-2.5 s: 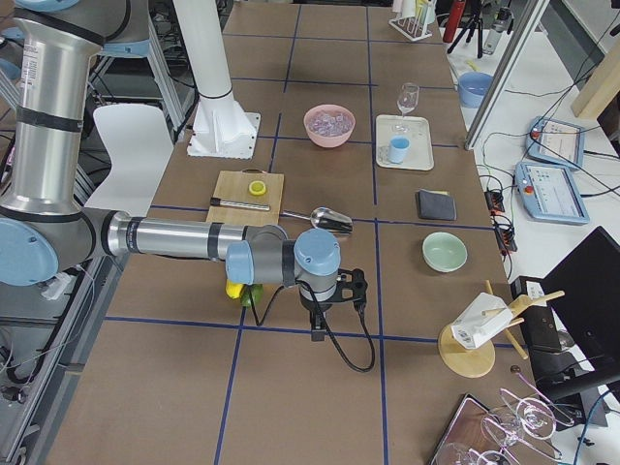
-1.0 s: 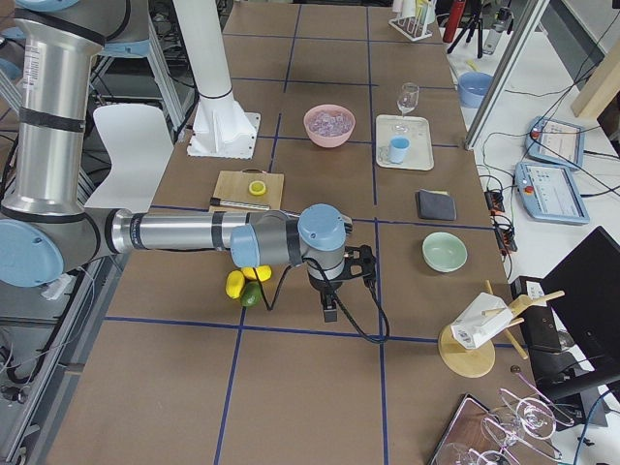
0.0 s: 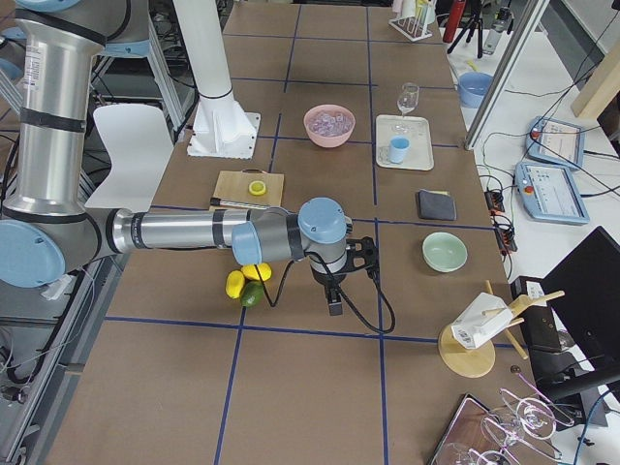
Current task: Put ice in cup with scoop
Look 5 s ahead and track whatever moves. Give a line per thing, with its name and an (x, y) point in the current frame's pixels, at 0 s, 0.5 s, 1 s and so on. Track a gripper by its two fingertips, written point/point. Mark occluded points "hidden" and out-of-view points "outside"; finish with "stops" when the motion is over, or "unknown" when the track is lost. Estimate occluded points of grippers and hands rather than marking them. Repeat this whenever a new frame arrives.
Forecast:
robot's left gripper: outside (374, 17)/(358, 23) (362, 57)/(343, 59) (347, 89)/(327, 88) (339, 112)/(319, 111) (336, 117)/(316, 117) stops
robot's right gripper: (331, 276)/(336, 309) (331, 275)/(337, 308) (332, 273)/(339, 306) (335, 268)/(343, 300) (334, 253)/(342, 284) (333, 218)/(335, 246) (321, 192)/(319, 217) (308, 190)/(304, 213) (298, 197)/(294, 217) (295, 203)/(291, 221) (293, 208)/(291, 220)

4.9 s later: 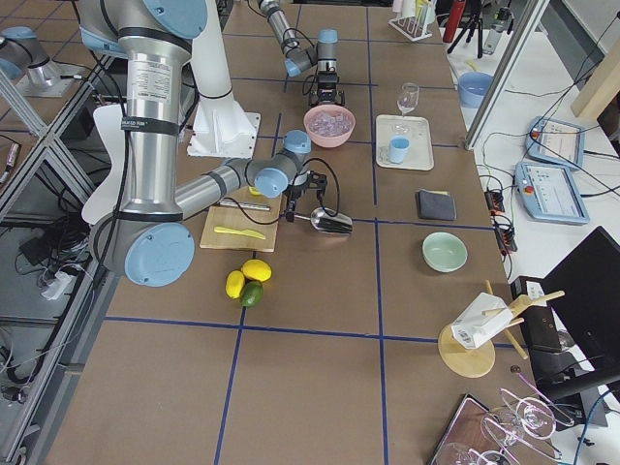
metal scoop: (325, 220) (328, 211) (334, 196) (340, 169) (336, 139) (330, 123) (324, 116) (321, 117) (318, 119) (316, 121) (315, 124)
robot's right gripper: (293, 207)/(291, 221) (292, 210)/(291, 215) (298, 197)/(298, 202) (306, 179)/(308, 184) (308, 153)/(312, 156) (300, 131)/(304, 134) (297, 117)/(301, 119) (299, 111)/(303, 112) (294, 115)/(299, 116) (292, 118)/(297, 119) (294, 121)/(299, 122)

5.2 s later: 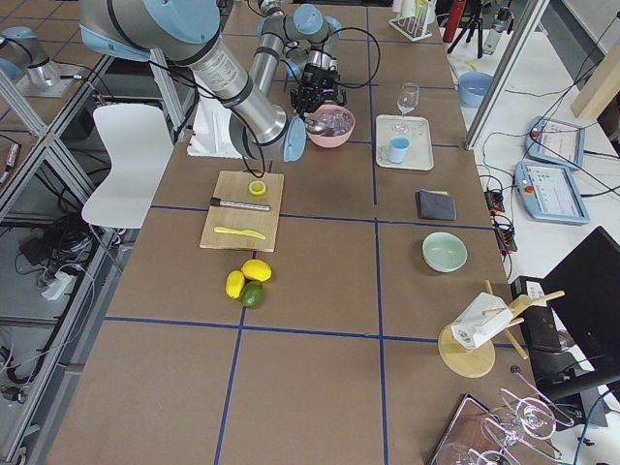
metal scoop: (314, 125) (316, 127) (318, 129) (323, 127) (331, 121) (339, 115) (352, 116) (369, 122) (377, 127) (384, 131) (386, 134)
robot's right gripper: (295, 122)/(300, 124) (299, 131)/(303, 133) (299, 140)/(303, 141) (297, 141)/(301, 142) (302, 135)/(306, 137) (308, 131)/(312, 134) (319, 132)/(323, 135) (336, 133)/(340, 136) (352, 139)/(355, 142) (357, 141)/(361, 144) (356, 141)/(361, 143)

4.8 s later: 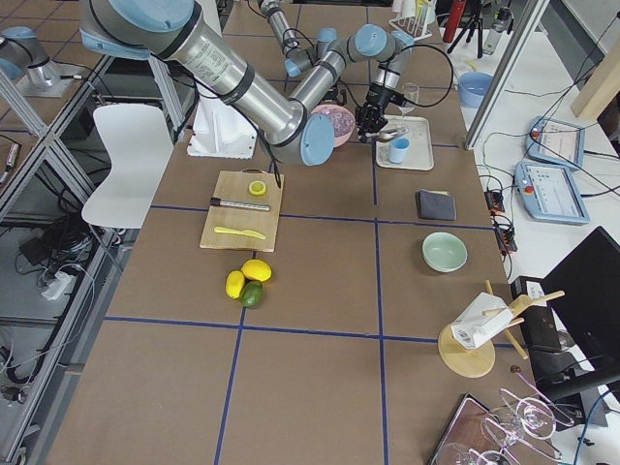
metal scoop: (387, 134) (383, 134) (381, 135) (380, 135) (381, 135) (382, 136) (383, 136) (383, 137) (384, 138) (373, 155) (357, 179)
robot's right gripper: (358, 141)/(362, 143) (355, 142)/(360, 144) (355, 139)/(360, 141) (355, 139)/(361, 141) (357, 140)/(363, 141) (360, 139)/(365, 140) (360, 137)/(366, 139) (360, 138)/(365, 140) (352, 148)/(357, 150) (334, 160)/(335, 163) (313, 179)/(312, 183)

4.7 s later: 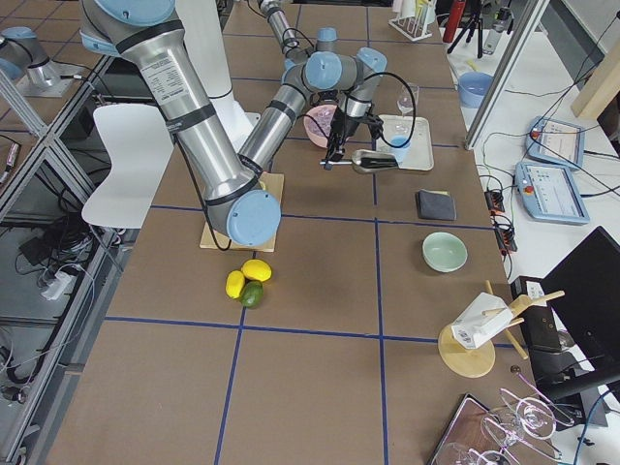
metal scoop: (368, 162) (352, 188) (337, 213) (332, 217) (327, 221) stops
robot's left gripper: (340, 116)/(320, 117) (340, 116)/(320, 117) (340, 117)/(320, 118) (340, 117)/(319, 118) (339, 117)/(319, 118) (339, 117)/(319, 118) (339, 117)/(319, 118) (339, 116)/(319, 117) (343, 113)/(323, 114) (352, 104)/(332, 107) (370, 82)/(351, 87)
robot's right gripper: (325, 166)/(326, 170) (307, 188)/(307, 192) (295, 207)/(294, 212) (287, 218)/(286, 223) (288, 222)/(286, 227) (289, 211)/(287, 224) (303, 194)/(299, 216) (329, 205)/(329, 227) (344, 248)/(350, 274) (340, 304)/(347, 337) (336, 310)/(340, 344)

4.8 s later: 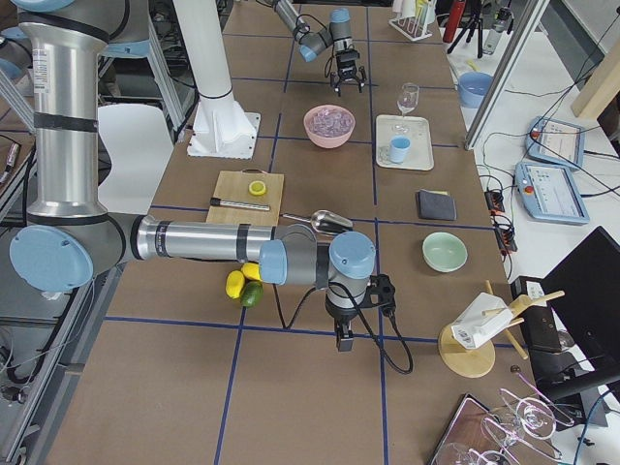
robot's left gripper: (361, 94)/(342, 98) (382, 63)/(364, 69) (394, 28)/(379, 37) outside/(379, 2) outside outside outside stops
robot's right gripper: (336, 309)/(341, 343) (335, 311)/(339, 345) (335, 312)/(340, 346) (335, 312)/(340, 347) (338, 310)/(343, 344) (339, 308)/(344, 342) (337, 309)/(342, 343) (337, 310)/(342, 345) (336, 307)/(341, 341) (346, 298)/(353, 331) (351, 295)/(359, 328)

